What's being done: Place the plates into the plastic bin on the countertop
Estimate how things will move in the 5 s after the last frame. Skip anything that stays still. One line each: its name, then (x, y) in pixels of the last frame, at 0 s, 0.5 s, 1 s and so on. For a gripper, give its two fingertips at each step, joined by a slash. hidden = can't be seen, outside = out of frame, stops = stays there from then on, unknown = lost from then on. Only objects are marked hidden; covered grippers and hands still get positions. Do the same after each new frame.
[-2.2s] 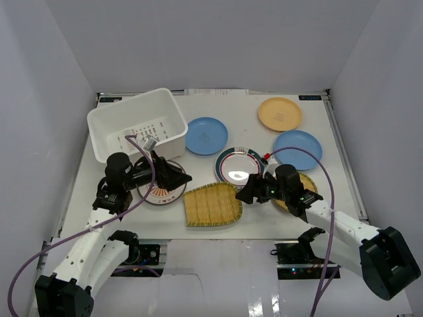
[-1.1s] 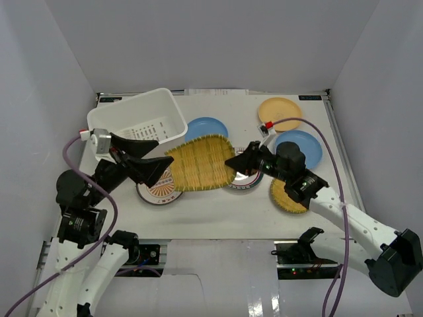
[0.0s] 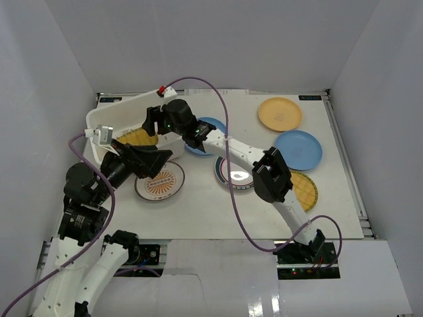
round bamboo plate: (294, 192) (294, 192) (295, 192) (290, 196) (244, 165) (159, 99) (136, 121) (140, 133) (138, 138) (137, 142) (137, 142)
plate with orange sunburst pattern: (160, 181) (160, 182) (160, 182) (160, 182) (160, 182) (160, 182) (160, 182) (161, 183) (170, 184) (175, 168) (141, 118)
robot's left gripper: (156, 145)/(171, 149) (210, 175)/(223, 174) (261, 198)/(277, 199) (282, 192)/(282, 192) (247, 171)/(247, 171) (140, 107)/(140, 107) (125, 129)/(125, 129) (123, 140)/(135, 125) (127, 130)/(141, 121) (132, 121)/(146, 117) (134, 120)/(148, 125)
robot's right gripper: (144, 124)/(157, 119) (260, 112)/(260, 112) (289, 150)/(293, 149) (283, 159)/(288, 158) (290, 154)/(297, 151) (243, 175)/(250, 173) (194, 181)/(205, 179) (178, 182)/(186, 183) (194, 189)/(194, 189) (204, 159)/(204, 159) (156, 110)/(156, 110)

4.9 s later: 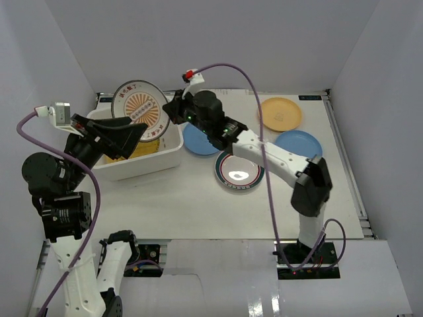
plate with orange sunburst pattern: (141, 111) (141, 136) (141, 143) (141, 143) (141, 143) (141, 143) (141, 143) (141, 143) (141, 143) hidden hidden
green-rimmed white plate: (239, 168) (239, 168) (239, 168) (240, 168) (244, 170) (231, 163) (171, 113) (135, 139) (138, 142) (141, 141) (141, 141)
blue plate: (206, 136) (206, 136) (206, 136) (206, 136) (206, 136) (206, 136) (206, 136) (206, 136) (206, 136) (209, 131) (218, 109)
robot's left gripper: (130, 116)/(145, 122) (143, 132)/(155, 131) (188, 149)/(200, 147) (211, 187)/(228, 185) (224, 173)/(226, 172) (221, 161)/(222, 161) (130, 105)/(131, 104) (114, 141)/(114, 139) (109, 146)/(120, 130) (127, 136)/(139, 126) (163, 152)/(174, 171)
robot's right gripper: (164, 106)/(164, 106) (150, 124)/(161, 122) (204, 107)/(208, 107) (272, 161)/(273, 161) (268, 173)/(271, 173) (276, 162)/(281, 162) (271, 160)/(277, 159) (241, 159)/(253, 160) (220, 140)/(231, 142) (227, 140)/(227, 140) (252, 102)/(252, 102)

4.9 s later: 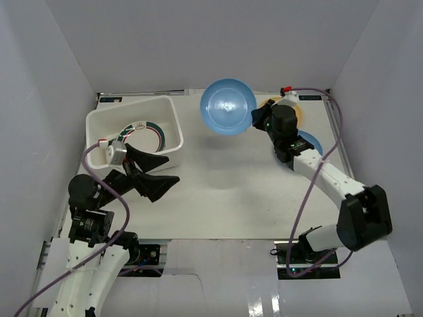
blue plate: (228, 106) (163, 124) (139, 137) (139, 140) stops
blue plate: (298, 150) (298, 150) (298, 150) (298, 150) (297, 151) (295, 152) (275, 142) (167, 90) (138, 136) (138, 138) (139, 139)
robot's left gripper: (168, 157)/(178, 175) (138, 132)/(157, 141) (129, 134)/(150, 140) (131, 137)/(152, 143) (135, 138)/(156, 146) (136, 138)/(156, 146) (136, 138)/(157, 146) (83, 141)/(105, 151) (67, 149)/(89, 160) (104, 136)/(126, 141) (124, 135)/(146, 139)
robot's right gripper: (253, 112)/(253, 112) (172, 99)/(172, 99) (154, 122)/(167, 118) (271, 128)/(284, 130) (277, 153)/(288, 154) (268, 148)/(281, 148) (262, 148)/(262, 148) (146, 110)/(146, 110) (127, 151)/(132, 136) (192, 114)/(201, 106) (256, 128)/(267, 123)

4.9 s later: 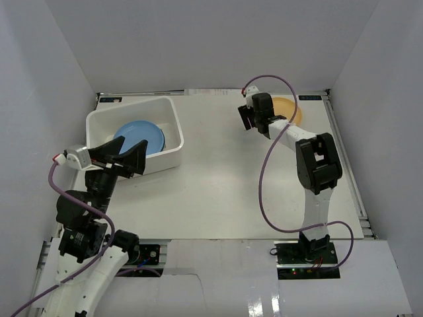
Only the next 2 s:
orange plate: (280, 114) (282, 117) (219, 90) (170, 119) (136, 141)
robot's left gripper: (123, 135)/(145, 139) (127, 134)/(148, 138) (115, 135)/(138, 136) (82, 146)/(104, 139) (83, 147)/(104, 139)
robot's right gripper: (248, 120)/(262, 114) (262, 123)/(262, 123) (209, 105)/(209, 105) (138, 142)/(138, 142) (131, 152)/(141, 132)

